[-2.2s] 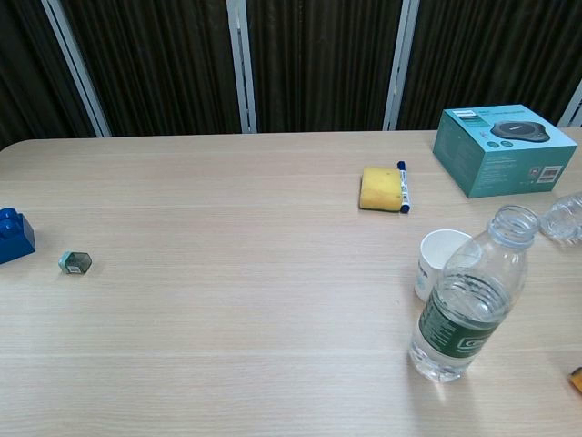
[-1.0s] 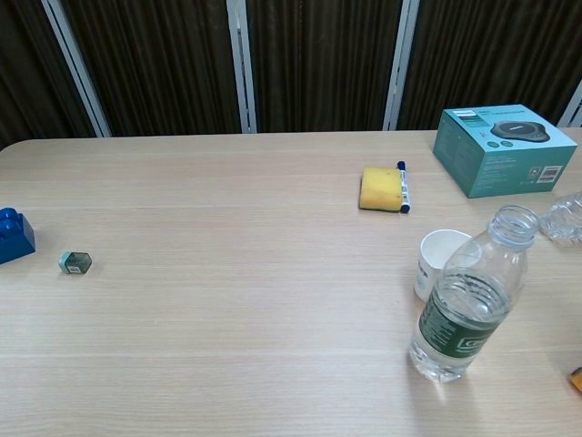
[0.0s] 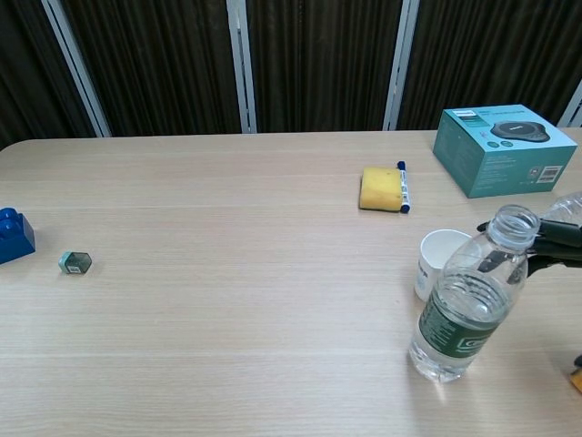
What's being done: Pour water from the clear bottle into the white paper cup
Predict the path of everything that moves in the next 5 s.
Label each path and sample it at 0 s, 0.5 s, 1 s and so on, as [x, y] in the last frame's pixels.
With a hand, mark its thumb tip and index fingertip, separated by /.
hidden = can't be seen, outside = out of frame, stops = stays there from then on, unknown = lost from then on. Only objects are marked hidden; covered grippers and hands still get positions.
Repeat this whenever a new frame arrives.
clear bottle with green label: [471, 297] [471, 297] [471, 297] [471, 298] [470, 298] [472, 298] [485, 289] [548, 225] [580, 191] [579, 194] [564, 201]
five-fingered robot hand: [576, 362]/[478, 228] [539, 376]/[449, 247] [505, 374]/[424, 252] [482, 368]/[409, 257] [467, 359]/[402, 263] [454, 345]/[407, 280] [458, 328]/[430, 297] [530, 258]/[505, 235] [563, 221]/[551, 180] [550, 225]/[551, 155] [538, 231]/[514, 173]

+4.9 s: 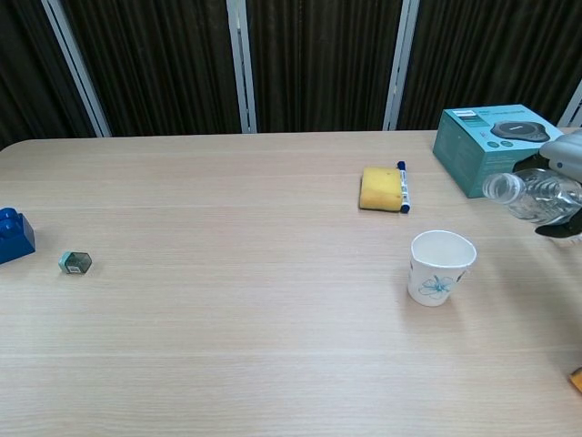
clear bottle with green label: [566, 200] [556, 204] [548, 204] [548, 199] [549, 199] [552, 191] [551, 173] [547, 159] [531, 173] [533, 182] [541, 186]
five-fingered robot hand: [537, 230]/[515, 171] [541, 232]/[513, 177] [539, 232]/[508, 179] [541, 227]/[507, 176] [541, 227]/[509, 176] [530, 220]/[512, 161] [517, 198]/[514, 149] [510, 176]/[514, 156] [497, 186]/[501, 166] [495, 198]/[497, 159] [511, 204]/[514, 139]

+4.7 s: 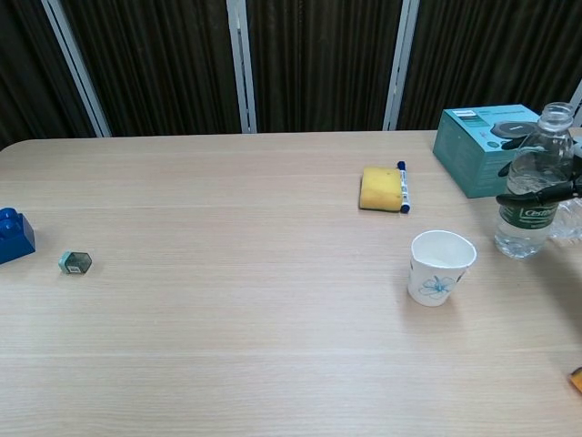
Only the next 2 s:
clear bottle with green label: [536, 182] [545, 188] [554, 198] stops
five-fingered robot hand: [497, 198]/[503, 147] [519, 208]/[521, 135] outside outside outside

